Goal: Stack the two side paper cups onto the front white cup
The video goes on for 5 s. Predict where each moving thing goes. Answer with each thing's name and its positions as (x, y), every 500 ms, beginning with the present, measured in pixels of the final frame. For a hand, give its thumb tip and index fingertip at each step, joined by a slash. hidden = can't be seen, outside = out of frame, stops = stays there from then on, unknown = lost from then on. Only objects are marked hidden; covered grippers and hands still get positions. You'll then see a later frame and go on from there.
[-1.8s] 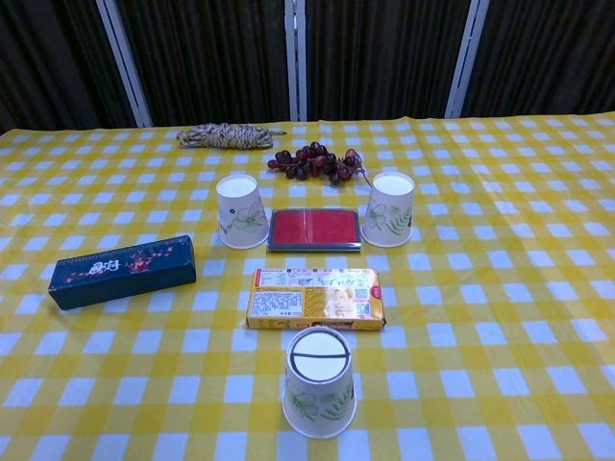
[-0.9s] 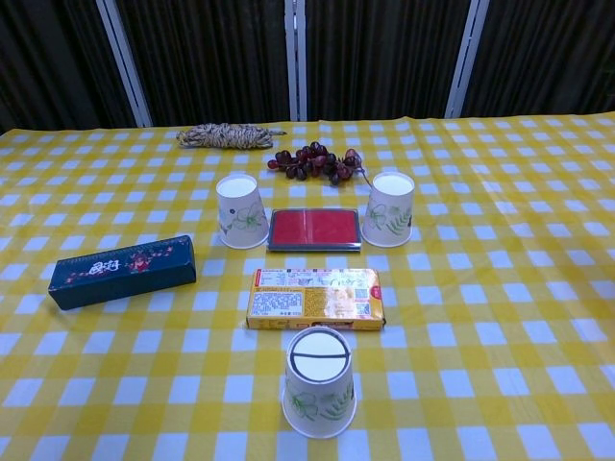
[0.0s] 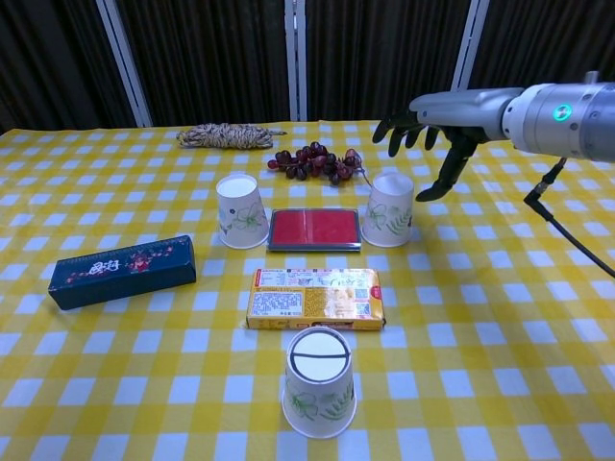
white floral paper cup: (388, 209) (388, 209) (387, 206) (390, 166) (406, 234) (385, 306) (339, 323) (323, 335) (318, 359) (318, 375) (318, 375)
right robot hand: (418, 199)/(375, 140) (410, 199)/(377, 156) (404, 189)/(378, 160) (415, 146)/(386, 117) (452, 206)/(391, 166) (441, 276)/(360, 227) (383, 300)/(308, 254) (368, 312)/(286, 264) (391, 333)/(271, 246) (495, 274)/(366, 154) outside

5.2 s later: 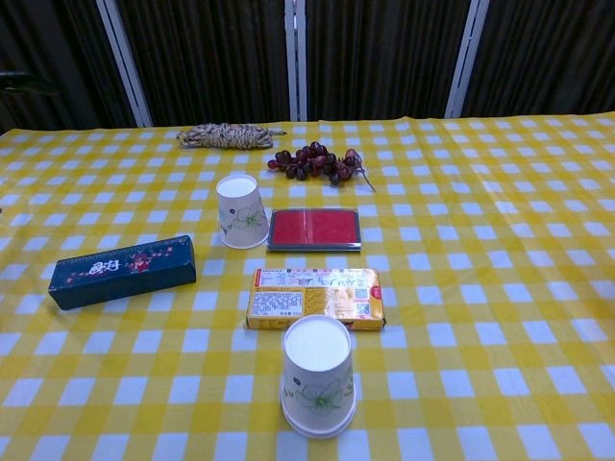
white floral paper cup: (242, 211) (242, 211) (242, 211) (242, 212) (243, 207) (256, 168) (276, 217) (284, 281) (301, 315) (302, 347) (310, 365)
left robot hand: (1, 210)/(57, 92) (162, 179)/(225, 93) (210, 203)/(260, 139) (217, 209)/(253, 167) (221, 201)/(246, 166) (227, 161)/(255, 117) (233, 204)/(281, 153) (234, 264)/(297, 213) (254, 298)/(320, 250) (255, 333)/(322, 289) (252, 315)/(357, 223)

